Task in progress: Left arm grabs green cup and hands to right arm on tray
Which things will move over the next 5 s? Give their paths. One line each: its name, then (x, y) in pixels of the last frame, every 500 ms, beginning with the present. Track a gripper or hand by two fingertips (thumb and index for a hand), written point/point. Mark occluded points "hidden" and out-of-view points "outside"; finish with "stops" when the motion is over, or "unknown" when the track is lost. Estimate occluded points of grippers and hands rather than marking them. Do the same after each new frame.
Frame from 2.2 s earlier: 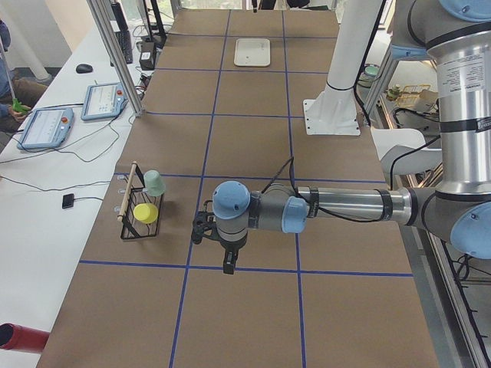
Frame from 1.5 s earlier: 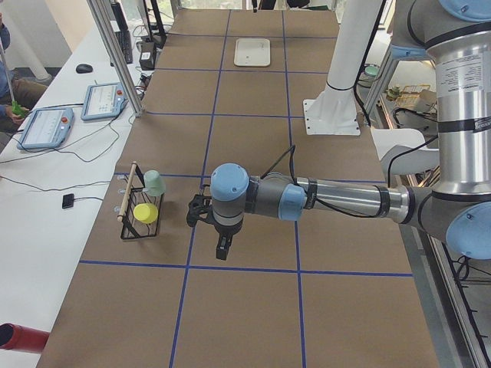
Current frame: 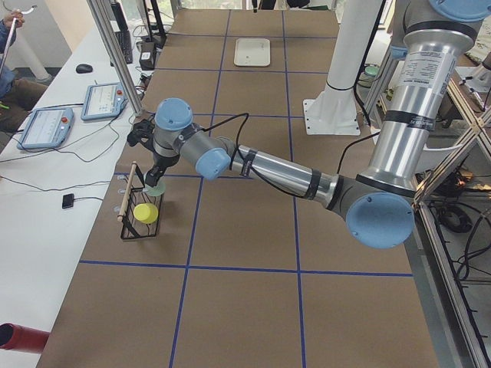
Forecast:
pale green cup: (154, 183) (154, 183) (154, 183) (154, 183) (154, 183) (154, 183) (154, 183) (154, 183) (154, 183) (152, 174) (150, 165)
human hand on the right: (16, 15)/(22, 18) (14, 16)/(20, 18) (12, 16)/(19, 18) (10, 14)/(17, 17) (9, 13)/(15, 16) (7, 12)/(13, 15) stops
robot's left gripper: (154, 183)/(170, 163) (147, 175)/(159, 156) (146, 179)/(157, 163) (145, 182)/(155, 166) (147, 186)/(158, 169) (148, 186)/(159, 170) (147, 186)/(158, 170) (145, 187)/(156, 171) (146, 185)/(154, 173) (146, 179)/(153, 168) (144, 165)/(153, 154)

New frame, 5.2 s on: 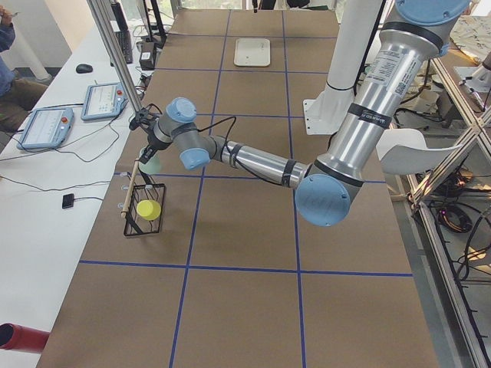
pale green cup: (150, 162) (156, 136) (162, 111) (175, 85) (197, 59) (214, 36) (215, 26) (216, 15) (216, 13) (216, 14) (220, 12)
human hand on the right: (4, 14)/(10, 16) (8, 16)/(15, 18) (13, 18)/(19, 19) (16, 19)/(22, 20) (17, 20)/(23, 20) (17, 20)/(23, 20) (14, 19)/(21, 18) (12, 19)/(18, 15) (9, 15)/(16, 12) (8, 10)/(14, 9) (13, 12)/(20, 12)
robot's left gripper: (142, 161)/(151, 150) (140, 147)/(149, 136) (150, 120)/(156, 106) (173, 89)/(177, 73) (196, 63)/(199, 47) (213, 46)/(216, 30) (215, 31)/(218, 14) (215, 22)/(219, 6) stops
robot's right gripper: (254, 12)/(252, 5) (252, 11)/(250, 4) (245, 10)/(241, 2) (236, 6)/(229, 0) outside outside outside/(220, 3) outside/(222, 8) outside outside outside

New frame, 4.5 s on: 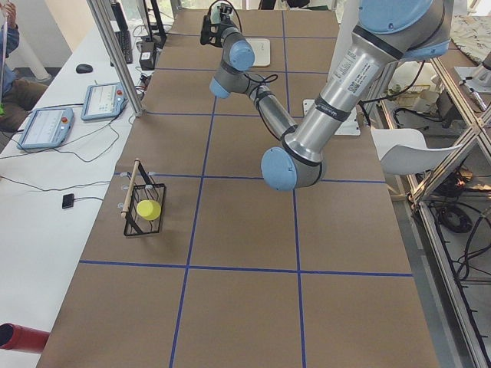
pale green cup: (216, 15) (220, 12) (222, 10) (224, 9) (226, 9) (228, 8) (230, 7) stops
human hand on the left: outside outside outside (11, 94)/(15, 99) (17, 105)/(21, 110) (22, 114)/(24, 119) (22, 115)/(24, 120) (22, 115)/(23, 121) (22, 116)/(23, 121) (22, 117)/(23, 121) outside
human hand on the right: (8, 10)/(14, 8) (13, 12)/(20, 12) (19, 20)/(26, 22) (25, 41)/(33, 45) (37, 65)/(43, 69) (44, 77)/(48, 81) (44, 77)/(48, 82) (44, 77)/(48, 82) (43, 77)/(47, 82) (39, 76)/(45, 81) (33, 73)/(40, 77)
robot's left gripper: (215, 25)/(219, 9) (218, 23)/(221, 6) (222, 17)/(223, 0) (223, 18)/(224, 1) (224, 18)/(226, 1) (229, 15)/outside (232, 13)/outside stops

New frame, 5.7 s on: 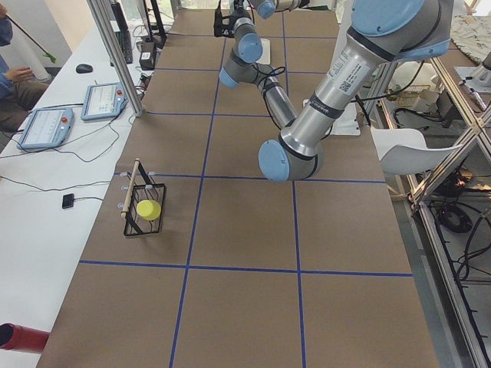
pale green cup: (234, 6) (230, 7) (225, 8) (222, 10) (224, 16) (226, 21) (230, 24) (234, 24) (237, 27) (238, 30) (240, 34)
human hand on the right: (25, 68)/(32, 72) (19, 62)/(25, 66) (13, 56)/(19, 60) (8, 51)/(13, 56) (7, 52)/(11, 57) (5, 53)/(9, 59) (6, 53)/(10, 58) (9, 52)/(13, 57) stops
robot's left gripper: (233, 13)/outside (230, 18)/outside (228, 21)/outside (224, 29)/(227, 5) (217, 56)/(221, 34) (204, 93)/(209, 73) (192, 149)/(203, 132) (195, 195)/(207, 176) (208, 241)/(216, 217) (233, 283)/(241, 257) (240, 290)/(247, 262)
robot's right gripper: outside outside outside (218, 8)/(219, 9) (213, 15)/(213, 16) (222, 21)/(222, 21) (229, 23)/(229, 23) (234, 25)/(234, 24) (235, 25)/(235, 25) (236, 28)/(236, 28) (238, 37)/(238, 36)

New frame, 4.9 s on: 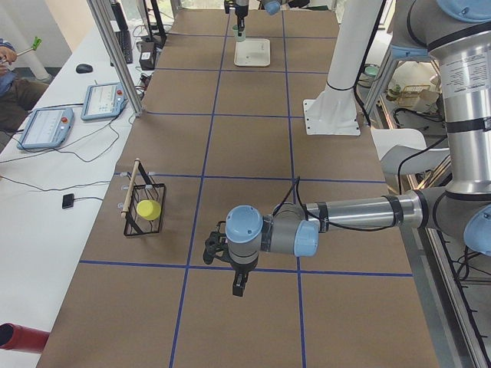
pale green cup: (239, 33) (243, 39) (245, 45) stops
robot's left gripper: (240, 289)/(247, 262) (239, 290)/(246, 262) (238, 290)/(245, 262) (238, 290)/(245, 262) (238, 290)/(245, 262) (238, 287)/(245, 259) (238, 275)/(244, 247) (236, 272)/(242, 245) (234, 270)/(241, 243) stops
robot's right gripper: (238, 35)/(237, 34) (241, 43)/(241, 42) (242, 45)/(242, 44) (242, 47)/(241, 40) (241, 32)/(238, 25) (243, 13)/(239, 5) (252, 6)/outside (255, 8)/(253, 1) stops

